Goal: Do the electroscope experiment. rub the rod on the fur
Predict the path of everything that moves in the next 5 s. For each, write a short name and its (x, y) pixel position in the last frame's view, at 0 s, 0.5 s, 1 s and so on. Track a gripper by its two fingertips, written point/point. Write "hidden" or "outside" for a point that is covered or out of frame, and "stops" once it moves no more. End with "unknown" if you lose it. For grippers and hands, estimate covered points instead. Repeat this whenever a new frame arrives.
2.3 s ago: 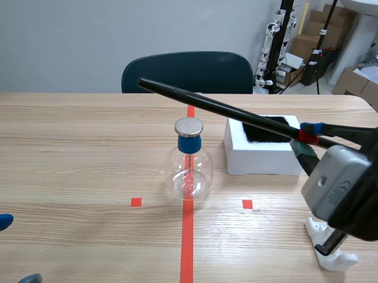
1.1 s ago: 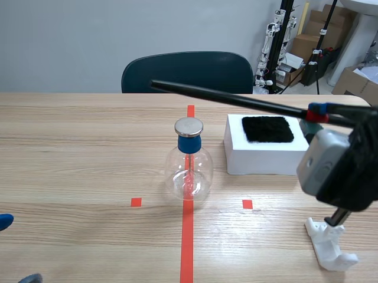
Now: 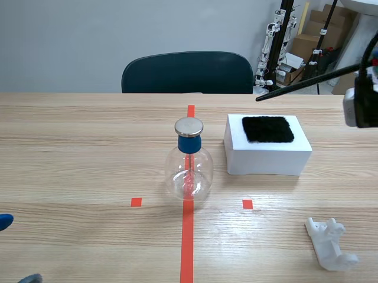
black rod with red tape: (331, 75) (330, 91) (327, 100) (332, 104) (336, 106) (333, 107) (329, 108) (327, 109) (330, 113) (333, 117) (327, 118)
right gripper: (377, 55)/(376, 70) (368, 72)/(368, 85) (361, 83)/(363, 95) (365, 87)/(367, 99) (370, 88)/(372, 101) (369, 89)/(370, 102) (364, 91)/(366, 103) (361, 92)/(363, 105) (366, 95)/(367, 107) (368, 99)/(370, 111) (362, 102)/(364, 114)

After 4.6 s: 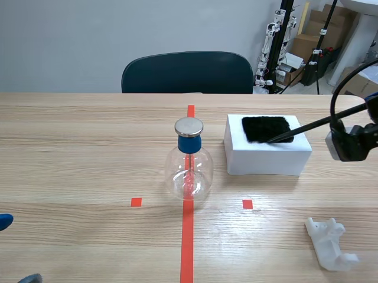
black rod with red tape: (333, 118) (325, 118) (313, 116) (315, 115) (317, 114) (325, 113) (339, 113) (339, 114) (321, 114) (317, 113) (320, 111)
right gripper: (369, 100)/(370, 112) (361, 103)/(362, 114) (348, 101)/(349, 113) (349, 101)/(351, 113) (351, 101)/(352, 112) (359, 99)/(360, 111) (373, 99)/(374, 110) (372, 100)/(373, 112) (356, 102)/(357, 114) (350, 102)/(352, 113) (352, 100)/(353, 112)

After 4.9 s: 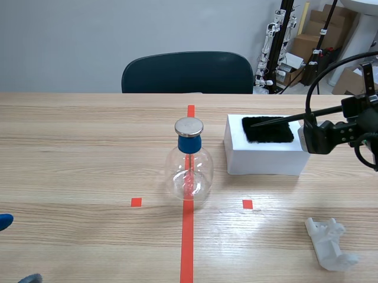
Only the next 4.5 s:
black rod with red tape: (312, 114) (351, 99) (366, 50) (305, 115) (244, 180) (242, 180) (240, 181) (238, 181) (235, 182) (232, 182)
right gripper: (346, 103)/(347, 114) (377, 87)/(377, 101) (377, 41)/(377, 59) (349, 109)/(346, 127) (320, 176)/(314, 196) (318, 178)/(312, 197) (317, 180)/(310, 199) (314, 181)/(308, 200) (312, 181)/(305, 200) (310, 180)/(304, 200)

